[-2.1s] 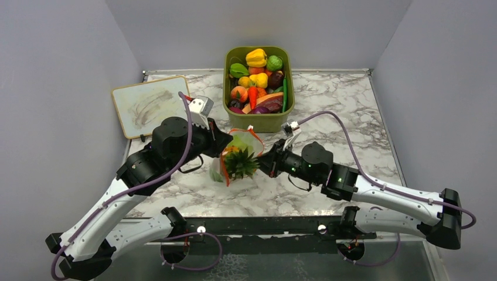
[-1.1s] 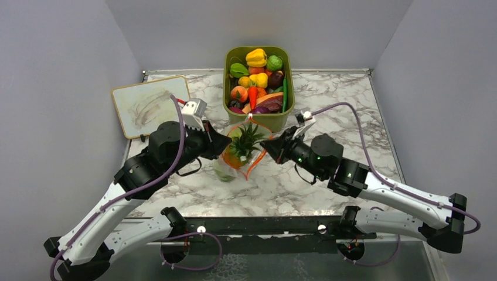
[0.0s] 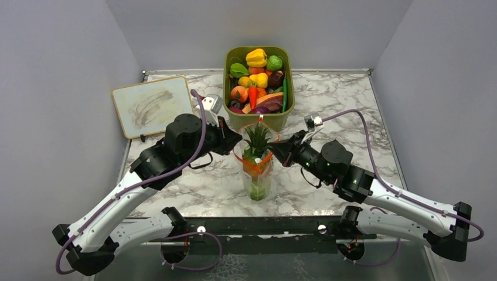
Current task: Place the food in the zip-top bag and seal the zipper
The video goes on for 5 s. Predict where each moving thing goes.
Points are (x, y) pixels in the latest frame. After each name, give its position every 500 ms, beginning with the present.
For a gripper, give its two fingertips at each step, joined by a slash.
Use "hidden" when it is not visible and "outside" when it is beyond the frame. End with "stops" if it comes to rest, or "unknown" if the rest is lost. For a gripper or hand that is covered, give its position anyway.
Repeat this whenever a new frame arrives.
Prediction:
clear zip-top bag with orange zipper: (257, 155) (255, 148) (253, 144) (254, 151) (247, 160) (246, 163) (245, 163) (243, 162) (249, 164) (243, 163) (235, 165)
toy pineapple: (256, 151) (255, 145) (255, 140) (254, 145) (249, 155) (249, 160) (248, 161) (247, 161) (252, 163) (246, 162) (240, 163)
pale green toy cabbage: (258, 189) (249, 179) (242, 172) (244, 179) (239, 185) (237, 185) (232, 183) (228, 183) (239, 185) (237, 174) (230, 177)
robot's left gripper: (241, 135)/(241, 135) (247, 141)/(247, 141) (248, 129)/(248, 129) (245, 128)/(245, 128) (240, 141)/(241, 142) (243, 142)/(243, 142) (250, 145)/(250, 145) (254, 152)/(254, 152) (248, 147)/(248, 147) (241, 141)/(241, 141) (229, 143)/(229, 143)
robot's right gripper: (267, 144)/(267, 144) (265, 132)/(266, 131) (267, 134)/(267, 133) (268, 141)/(269, 141) (258, 159)/(263, 157) (256, 144)/(263, 141) (254, 143)/(257, 142) (256, 137)/(257, 137) (257, 140)/(264, 138) (260, 129)/(269, 123) (265, 98)/(275, 96)

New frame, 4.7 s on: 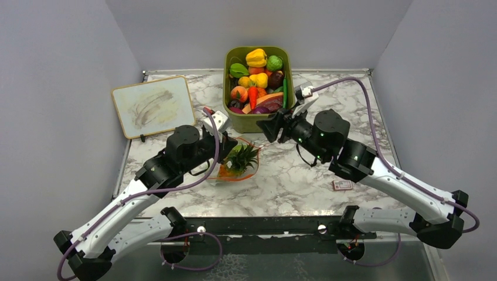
clear zip-top bag with orange zipper: (235, 161) (235, 167) (233, 168) (231, 168) (228, 169) (226, 169) (224, 169) (222, 168) (221, 166) (223, 165) (228, 160)
toy pineapple: (239, 160) (239, 164) (237, 164) (235, 165) (233, 166) (231, 166) (229, 165) (227, 165) (225, 165) (229, 163) (233, 159)
pale green toy cabbage: (230, 167) (230, 181) (228, 181) (225, 181) (223, 181) (221, 182) (220, 181) (219, 179) (217, 176) (216, 175) (221, 172)
robot's left gripper: (238, 141)/(238, 141) (228, 146)/(228, 146) (224, 148)/(224, 148) (222, 147)/(222, 147) (220, 147)/(220, 147) (220, 147)/(220, 147) (217, 147)/(217, 147) (216, 146)/(216, 146) (216, 146)/(216, 146) (222, 143)/(222, 143) (223, 137)/(223, 137)
robot's right gripper: (259, 119)/(269, 114) (265, 96)/(276, 94) (269, 87)/(278, 86) (278, 86)/(286, 84) (281, 86)/(288, 83) (281, 84)/(287, 81) (283, 82)/(287, 80) (285, 85)/(288, 84) (285, 84)/(287, 83) (278, 78)/(280, 77) (274, 77)/(276, 76)

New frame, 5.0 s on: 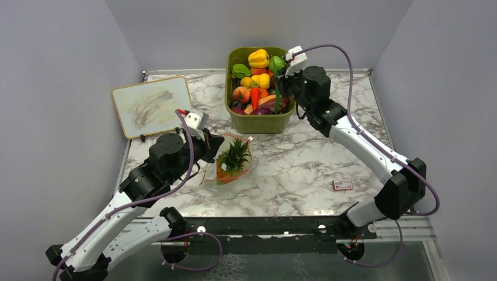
clear zip-top bag with orange zipper: (228, 160) (233, 158) (235, 158) (236, 158) (236, 156) (235, 154) (233, 153) (233, 152) (235, 152) (236, 150) (237, 149)
toy pineapple: (233, 159) (237, 157) (239, 155) (241, 155) (242, 154) (242, 152) (241, 152) (240, 151) (242, 150) stops
pale green toy cabbage: (221, 172) (225, 172) (225, 172) (226, 172) (224, 171) (220, 168) (219, 166) (218, 164) (220, 165) (220, 162) (222, 161)
long green chili pepper: (277, 92) (272, 95) (272, 97) (270, 115) (258, 135) (242, 148) (236, 150) (233, 153) (237, 155) (240, 158) (241, 161)
robot's left gripper: (224, 137)/(224, 137) (229, 135)/(229, 135) (231, 133)/(231, 133) (232, 130)/(232, 130) (233, 130)/(233, 130) (236, 129)/(236, 129) (236, 130)/(237, 130) (236, 128)/(237, 128) (237, 129)/(237, 129) (240, 131)/(241, 131) (242, 131)/(242, 131)
robot's right gripper: (274, 78)/(276, 77) (270, 96)/(272, 95) (284, 93)/(286, 92) (289, 108)/(290, 107) (277, 125)/(278, 124) (243, 147)/(244, 145) (237, 148)/(237, 146) (233, 160)/(234, 154) (238, 154)/(240, 146) (241, 156)/(242, 155) (245, 152)/(246, 151)

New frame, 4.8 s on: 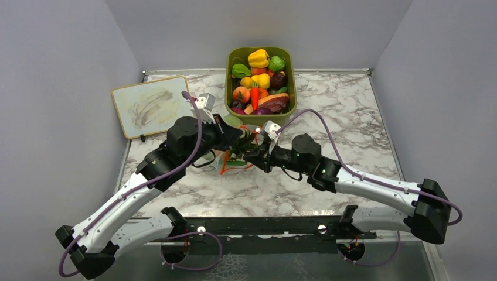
clear zip-top bag with orange zipper: (235, 147) (241, 152) (246, 157) (251, 161) (248, 163) (241, 159) (230, 152) (221, 154) (220, 157) stops
toy pineapple: (241, 147) (246, 150) (250, 153) (254, 157) (253, 161) (246, 159) (233, 150) (224, 153) (224, 156) stops
pale green toy cabbage: (218, 157) (227, 166) (235, 176) (241, 183) (234, 177) (231, 171) (215, 166) (210, 167) (213, 172) stops
long green chili pepper: (239, 161) (244, 161) (249, 161) (254, 164) (253, 171) (247, 169) (237, 164) (228, 166) (224, 171) stops
robot's left gripper: (242, 131)/(242, 131) (244, 136)/(244, 136) (246, 143)/(246, 143) (244, 144)/(244, 144) (244, 141)/(244, 142) (237, 138)/(237, 138) (222, 126)/(222, 126) (213, 128)/(213, 128) (211, 131)/(212, 131) stops
robot's right gripper: (244, 155)/(244, 154) (250, 138)/(251, 137) (259, 142)/(260, 142) (264, 143)/(270, 140) (272, 143)/(279, 138) (270, 122)/(284, 117) (262, 93)/(276, 89) (248, 92)/(259, 89) (247, 87)/(260, 83) (249, 94)/(260, 91) (248, 94)/(256, 93)

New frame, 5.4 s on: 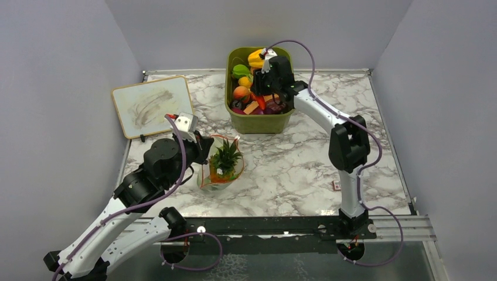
long green chili pepper: (222, 177) (229, 178) (233, 178) (234, 176) (231, 176) (227, 175) stops
red-orange toy carrot: (258, 94) (264, 93) (267, 89) (267, 85) (263, 83) (254, 87) stops
robot's left gripper: (213, 138)/(213, 138) (220, 140)/(220, 140) (228, 141)/(228, 141) (229, 138)/(229, 138) (221, 139)/(221, 139) (216, 137)/(216, 137) stops
robot's right gripper: (252, 89)/(259, 87) (257, 87)/(264, 84) (264, 91)/(270, 85) (269, 93)/(274, 86) (255, 77)/(263, 73) (248, 80)/(255, 77) (238, 85)/(250, 78) (234, 92)/(246, 83) (233, 96)/(244, 87) stops

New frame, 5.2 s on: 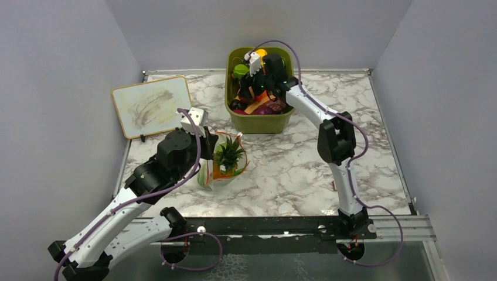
clear zip-top bag with orange zipper: (222, 161) (225, 161) (226, 160) (225, 159) (224, 158) (228, 159) (236, 163) (235, 164) (226, 163) (239, 164) (233, 163)
toy pineapple: (228, 157) (232, 157) (233, 157) (232, 157) (231, 156) (235, 156) (240, 159) (240, 159) (234, 157) (244, 160) (242, 159)
pale green toy cabbage: (207, 176) (209, 176) (212, 175) (212, 173) (210, 170) (215, 173) (223, 181) (223, 185) (212, 181) (228, 183) (217, 179)
long green chili pepper: (228, 172) (235, 172) (235, 171) hidden hidden hidden hidden hidden hidden (247, 172) (249, 172)
toy peach: (247, 91) (257, 92) (239, 135) (227, 162) (225, 165) (232, 162) (243, 160) (245, 159) (234, 159) stops
dark round toy plum: (237, 104) (242, 99) stops
robot's left gripper: (217, 135)/(217, 135) (223, 135)/(223, 135) (226, 134)/(226, 134) (219, 135)/(219, 135) (226, 136)/(226, 136) (227, 140)/(227, 140) stops
robot's right gripper: (238, 95)/(248, 86) (249, 90)/(260, 79) (239, 142)/(244, 126) (223, 159)/(228, 142) (223, 168)/(228, 154) (218, 159)/(226, 146) (235, 156)/(246, 144) (242, 159)/(252, 150) (227, 153)/(243, 141) (250, 150)/(265, 140) (261, 159)/(269, 159)

